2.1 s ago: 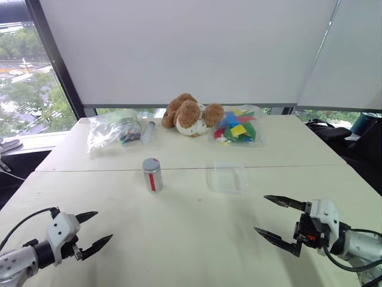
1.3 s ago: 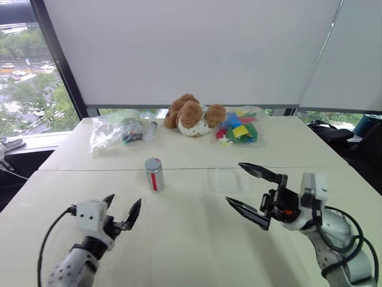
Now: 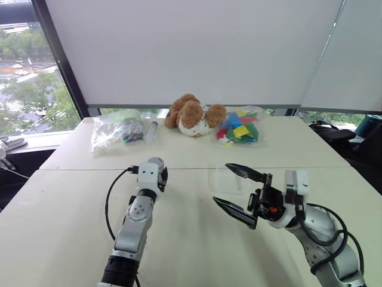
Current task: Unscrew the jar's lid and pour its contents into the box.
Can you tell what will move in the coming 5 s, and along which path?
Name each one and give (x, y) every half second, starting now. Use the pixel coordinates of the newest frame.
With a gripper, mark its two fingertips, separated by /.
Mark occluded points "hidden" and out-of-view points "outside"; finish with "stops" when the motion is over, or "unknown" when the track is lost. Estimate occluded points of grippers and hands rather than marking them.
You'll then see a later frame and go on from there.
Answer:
silver metal jar: (157, 176) (161, 181) (185, 186) (193, 192) (198, 199) (198, 202) (188, 193) (186, 189) (187, 190) (189, 198) (190, 203)
round grey jar lid: (156, 163) (159, 169) (183, 169) (193, 176) (197, 184) (198, 186) (187, 177) (185, 173) (185, 174) (188, 181) (190, 186)
left gripper: (149, 167)/(166, 167) (155, 169)/(173, 177) (189, 170)/(195, 188) (199, 176)/(204, 196) (205, 184)/(209, 207) (206, 186)/(210, 211) (194, 176)/(200, 197) (192, 173)/(199, 191) (193, 173)/(199, 192) (196, 180)/(201, 202) (197, 185)/(202, 209)
right gripper: (225, 164)/(213, 197) (219, 159)/(206, 189) (191, 156)/(179, 181) (185, 162)/(174, 184) (182, 173)/(181, 196) (183, 175)/(186, 200) (192, 155)/(187, 182) (184, 154)/(174, 179) (179, 160)/(171, 180) (178, 170)/(175, 190) (177, 168)/(177, 196)

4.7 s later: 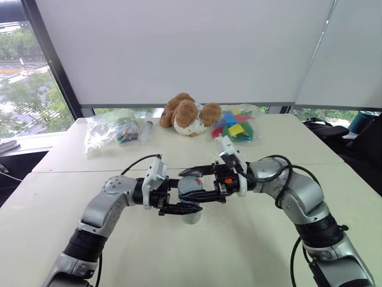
silver metal jar: (190, 203) (190, 203) (187, 196) stops
round grey jar lid: (190, 186) (189, 186) (185, 179) stops
left gripper: (198, 185)/(203, 208) (197, 185)/(202, 209) (193, 178)/(199, 200) stops
right gripper: (178, 175)/(178, 197) (176, 164)/(176, 196) (177, 156)/(169, 184) (175, 159)/(166, 184) (175, 162)/(167, 186) (180, 164)/(173, 188) (192, 170)/(185, 193) (179, 165)/(170, 189) (174, 162)/(166, 186) (185, 164)/(179, 187) (182, 160)/(177, 186)

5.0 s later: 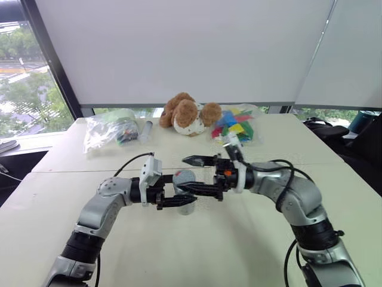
silver metal jar: (186, 194) (186, 194) (186, 194) (185, 194) (185, 194) (184, 194) (181, 194) (175, 185) (179, 168) (199, 152) (214, 148)
round grey jar lid: (184, 178) (184, 178) (184, 178) (184, 179) (183, 178) (194, 156) (261, 156) (276, 194) (283, 211) stops
left gripper: (191, 177)/(198, 198) (191, 177)/(198, 198) (191, 177)/(198, 198) (191, 177)/(197, 198) (190, 177)/(197, 198) (190, 178)/(197, 199) (189, 178)/(195, 199) (182, 170)/(188, 187) (184, 155)/(192, 169) (204, 142)/(210, 157) (218, 141)/(225, 154)
right gripper: (182, 160)/(177, 186) (175, 161)/(167, 185) (180, 164)/(173, 188) (181, 164)/(175, 189) (177, 167)/(173, 188) (186, 148)/(183, 161) (257, 147)/(247, 158) (278, 181)/(264, 191) (299, 175)/(278, 191) (310, 171)/(284, 188) (311, 177)/(283, 192)

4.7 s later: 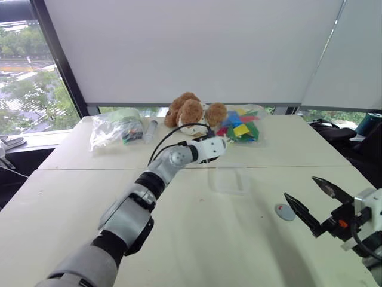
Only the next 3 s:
silver metal jar: (210, 148) (217, 147) (224, 147) (201, 146) (163, 152) (129, 176) (109, 191)
left gripper: (214, 139)/(220, 154) (221, 142)/(229, 153) (228, 145)/(238, 153) (202, 142)/(214, 148) (159, 145)/(176, 150) (121, 167)/(141, 169) (98, 181)/(120, 181)
right gripper: (312, 176)/(284, 193) (311, 177)/(283, 191) (311, 178)/(282, 190) (295, 176)/(269, 191) (270, 177)/(251, 198) (251, 187)/(239, 215) (241, 193)/(233, 225)

